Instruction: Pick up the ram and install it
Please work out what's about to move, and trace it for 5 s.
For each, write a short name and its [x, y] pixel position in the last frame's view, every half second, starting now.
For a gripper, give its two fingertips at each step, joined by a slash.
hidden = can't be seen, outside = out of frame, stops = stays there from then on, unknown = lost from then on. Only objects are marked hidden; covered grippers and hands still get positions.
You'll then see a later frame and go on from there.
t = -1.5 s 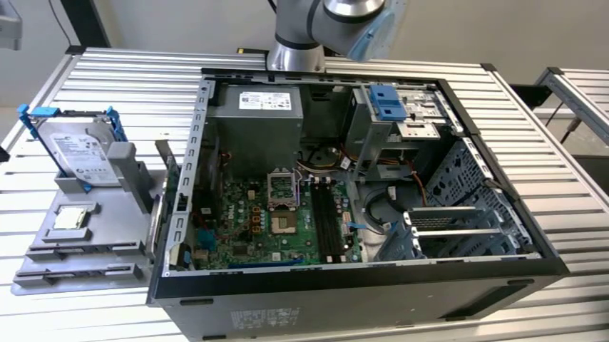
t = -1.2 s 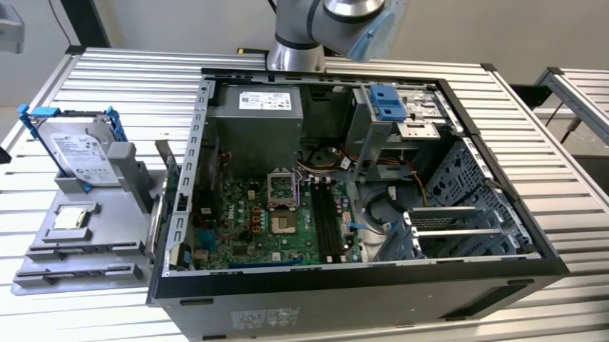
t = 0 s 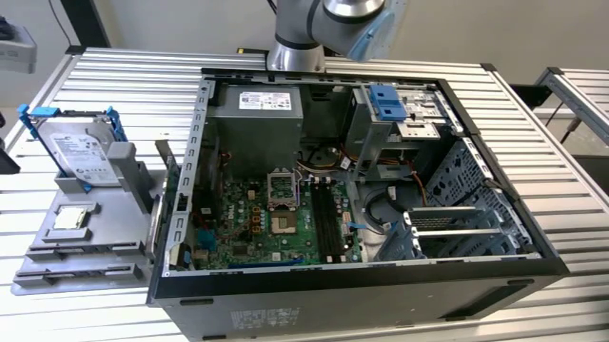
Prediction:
black robot gripper: [17, 171]/[0, 214] [21, 176]/[4, 219] [26, 181]/[8, 224] [30, 185]/[13, 229] [33, 190]/[16, 234] [35, 195]/[19, 239] [36, 200]/[21, 244] [38, 205]/[23, 249] [40, 210]/[26, 254] [42, 214]/[28, 257] [44, 217]/[30, 260]

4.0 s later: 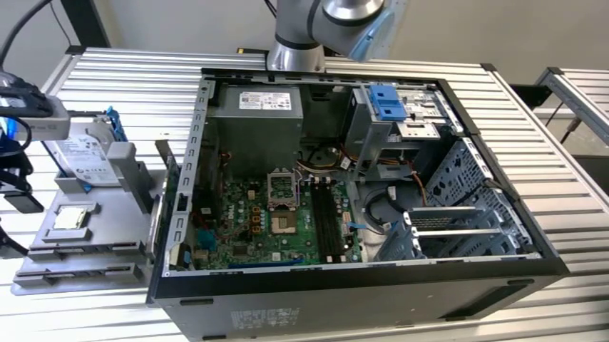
black robot gripper: [40, 210]/[26, 254] [42, 214]/[28, 257] [44, 217]/[30, 260] [46, 221]/[33, 264] [48, 223]/[35, 266] [49, 226]/[37, 268] [51, 229]/[39, 271] [54, 232]/[43, 274] [56, 236]/[44, 278] [58, 240]/[45, 282] [61, 243]/[49, 285]

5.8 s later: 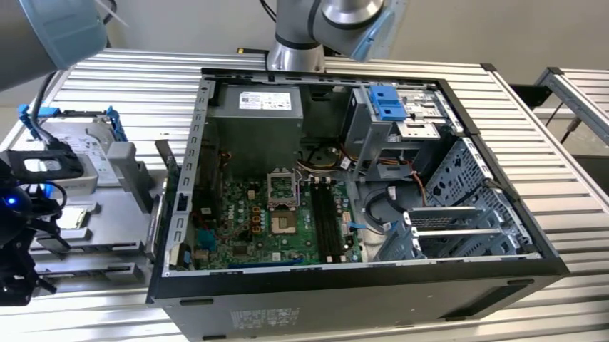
black robot gripper: [67, 249]/[54, 291] [70, 251]/[58, 292] [73, 251]/[61, 292] [76, 251]/[63, 291] [78, 251]/[66, 290] [79, 252]/[66, 291] [79, 254]/[68, 290] [79, 257]/[69, 288] [78, 259]/[71, 286] [78, 262]/[72, 284] [78, 264]/[73, 282]

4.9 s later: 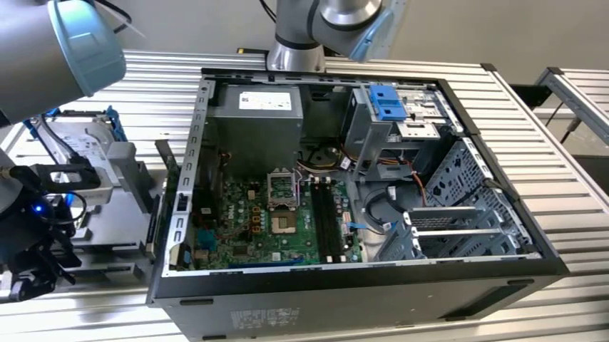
gray RAM stick: [77, 275] [77, 275] [77, 275] [77, 275] [77, 273] [78, 270] [78, 270] [77, 268] [75, 266] [74, 264] [72, 262]
black robot gripper: [78, 264]/[73, 282] [78, 264]/[74, 281] [79, 263]/[74, 281] [79, 263]/[74, 280] [78, 264]/[75, 276] [77, 267]/[75, 273] [77, 267]/[75, 273] [76, 266]/[74, 272] [74, 264]/[72, 270] [72, 262]/[69, 268] [70, 260]/[67, 267]

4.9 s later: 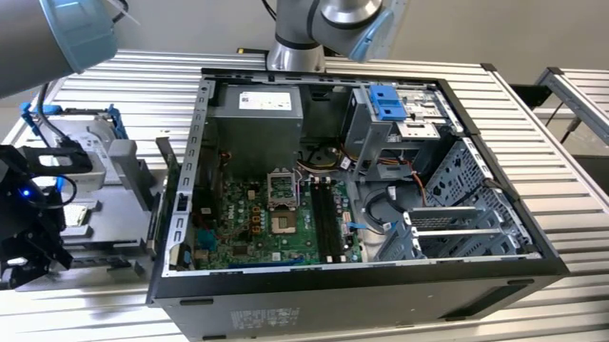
gray RAM stick: [72, 262] [70, 259] [67, 257] [66, 256] [65, 255] [64, 254] [63, 252] [60, 249] [57, 245] [54, 242] [49, 236]
black robot gripper: [70, 260]/[68, 267] [68, 258]/[65, 265] [65, 256]/[63, 263] [63, 255]/[60, 261] [62, 254]/[59, 260] [62, 253]/[59, 260] [60, 251]/[57, 257] [55, 246]/[51, 253] [51, 242]/[47, 250] [47, 239]/[43, 247] [40, 233]/[36, 240]

